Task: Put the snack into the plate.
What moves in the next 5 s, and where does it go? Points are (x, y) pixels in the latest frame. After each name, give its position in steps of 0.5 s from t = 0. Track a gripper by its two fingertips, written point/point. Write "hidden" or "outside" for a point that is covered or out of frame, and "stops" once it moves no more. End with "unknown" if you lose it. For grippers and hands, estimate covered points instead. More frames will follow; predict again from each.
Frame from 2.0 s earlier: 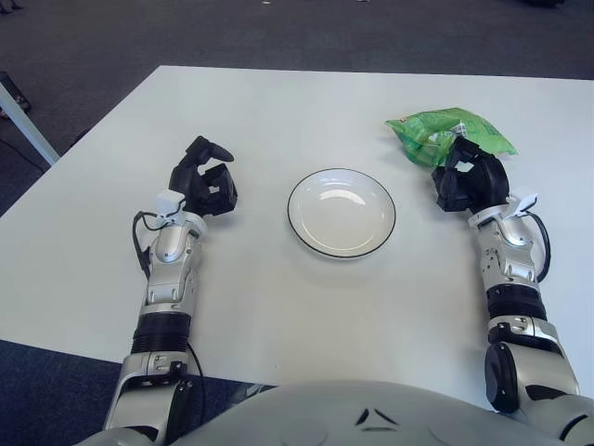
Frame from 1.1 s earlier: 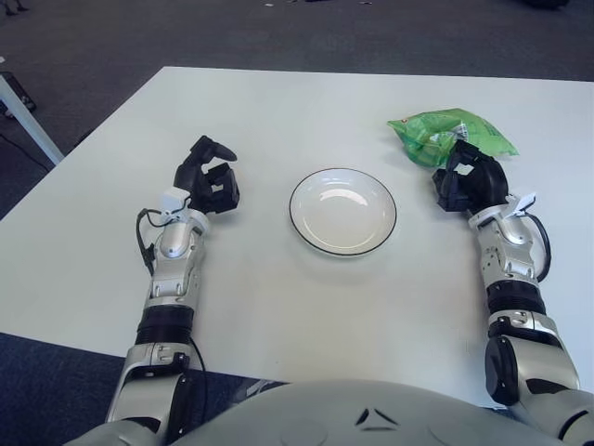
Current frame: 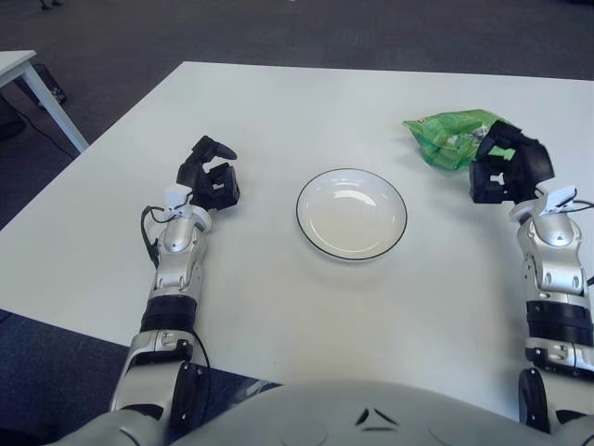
green snack bag: (471, 139) (471, 139) (475, 139) (475, 139) (475, 139) (477, 140) (482, 140) (487, 140) stops
right gripper: (473, 164)/(478, 156) (479, 147)/(487, 136) (484, 139)/(495, 118) (478, 149)/(477, 109) (473, 158)/(458, 100) (462, 160)/(440, 103) (458, 163)/(434, 109) (461, 155)/(450, 109) (463, 147)/(453, 107) (469, 123)/(466, 95) (480, 91)/(486, 76)

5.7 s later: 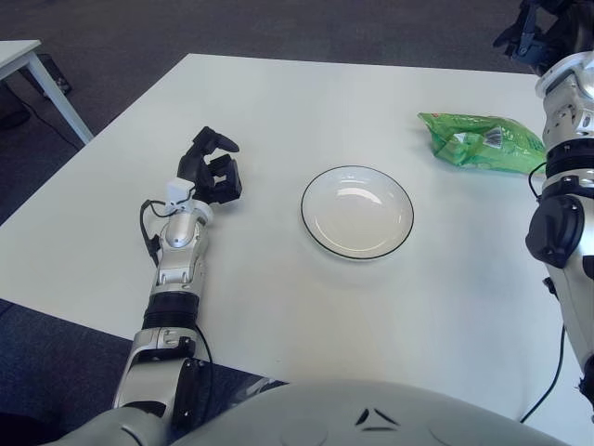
right gripper: (495, 45)/(513, 48) (471, 108)/(483, 111) (462, 135)/(470, 137) (463, 128)/(473, 130) (467, 114)/(478, 117) (484, 88)/(484, 76) (474, 107)/(476, 90) (466, 127)/(468, 103) (468, 152)/(452, 117) (478, 162)/(449, 118) (490, 169)/(449, 116)

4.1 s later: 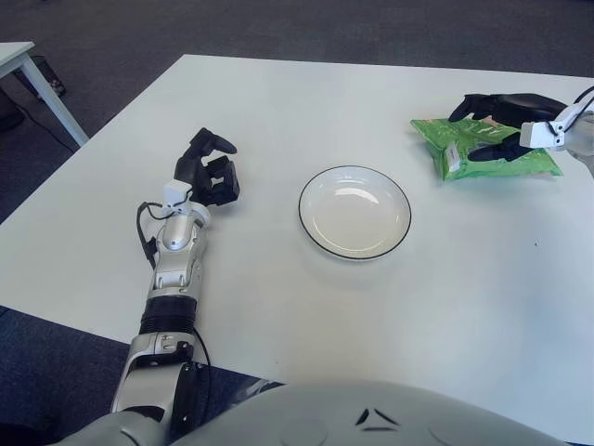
green snack bag: (484, 149) (484, 149) (484, 149) (484, 149) (482, 148) (478, 147) (473, 146) (464, 143) (455, 141) stops
right gripper: (468, 157)/(449, 120) (480, 164)/(449, 118) (492, 168)/(452, 117) (498, 163)/(465, 117) (503, 156)/(481, 116) (503, 154)/(490, 121) (497, 154)/(483, 124) (485, 153)/(471, 122) (474, 152)/(460, 119) (475, 148)/(458, 112) (479, 144)/(458, 104)

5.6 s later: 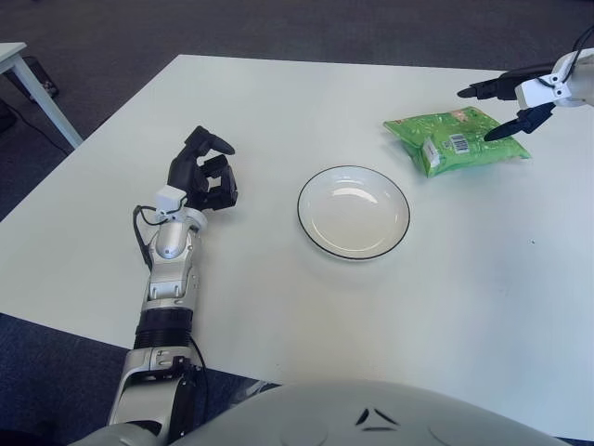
green snack bag: (453, 140) (453, 140) (452, 139) (449, 138) (446, 135) (448, 133) (441, 121) (430, 106) (419, 91) (397, 96) (381, 135)
right gripper: (484, 138)/(458, 94) (476, 144)/(451, 98) (459, 154)/(439, 110) (444, 161)/(432, 120) (441, 155)/(439, 119) (453, 152)/(448, 114) (453, 141)/(439, 99) (449, 129)/(426, 81) (445, 116)/(413, 63) (435, 120)/(392, 67) (425, 150)/(368, 107)

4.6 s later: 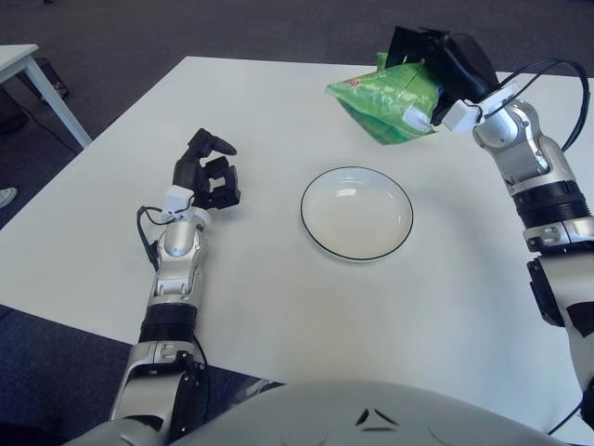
green snack bag: (393, 98) (378, 144) (378, 173) (390, 203) (390, 207) (395, 206) stops
right gripper: (432, 122)/(387, 69) (423, 157)/(364, 116) (423, 179)/(358, 147) (432, 210)/(361, 187) (439, 226)/(353, 200) (452, 232)/(357, 201) (462, 215)/(366, 181) (470, 173)/(381, 134) (479, 130)/(396, 85) (490, 98)/(435, 23) (500, 105)/(459, 25)

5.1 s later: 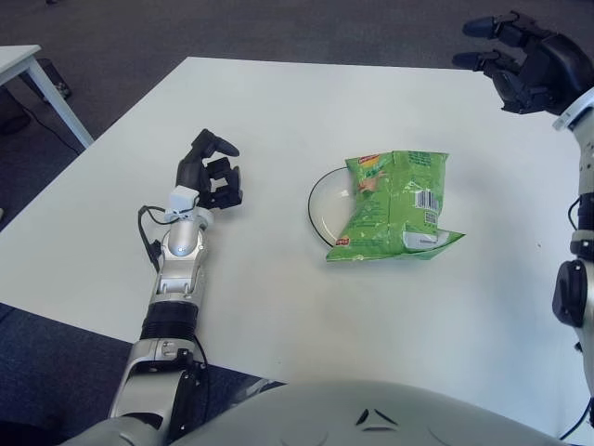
green snack bag: (398, 206) (398, 206) (398, 206) (398, 206) (396, 207) (395, 207) (394, 207) (392, 206) (390, 207) stops
right gripper: (502, 109)/(463, 29) (480, 132)/(461, 85) (458, 155)/(458, 140) (452, 157)/(455, 149) (450, 152)/(453, 144) (448, 151)/(452, 143) (446, 152)/(451, 144) (443, 154)/(446, 145) (440, 154)/(444, 145) (437, 152)/(441, 144) (434, 146)/(438, 142)

